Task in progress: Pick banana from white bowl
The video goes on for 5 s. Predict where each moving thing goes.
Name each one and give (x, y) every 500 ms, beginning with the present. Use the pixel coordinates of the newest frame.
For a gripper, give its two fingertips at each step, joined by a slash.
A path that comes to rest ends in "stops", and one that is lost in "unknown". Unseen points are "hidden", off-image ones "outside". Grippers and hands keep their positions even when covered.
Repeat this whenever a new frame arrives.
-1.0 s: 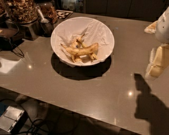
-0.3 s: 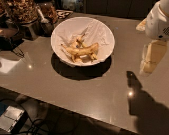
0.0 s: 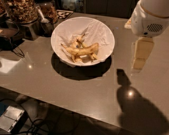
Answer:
robot gripper: (135, 72)/(125, 27) (136, 71)/(126, 26) (123, 62)/(114, 22) (104, 52)/(96, 17) (93, 47)/(86, 18) (86, 46)/(80, 22) (85, 51)/(80, 27) (87, 55)/(82, 33) (89, 59)/(84, 37) (88, 56)/(86, 48) (89, 55)/(87, 47)

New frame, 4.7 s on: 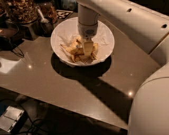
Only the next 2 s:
spotted yellow banana: (81, 50) (84, 49) (88, 47) (93, 45) (99, 47)
robot gripper: (88, 56)/(86, 48) (89, 55)/(88, 47) (93, 54)/(91, 45) (98, 55)/(97, 45) (104, 58)/(103, 46)

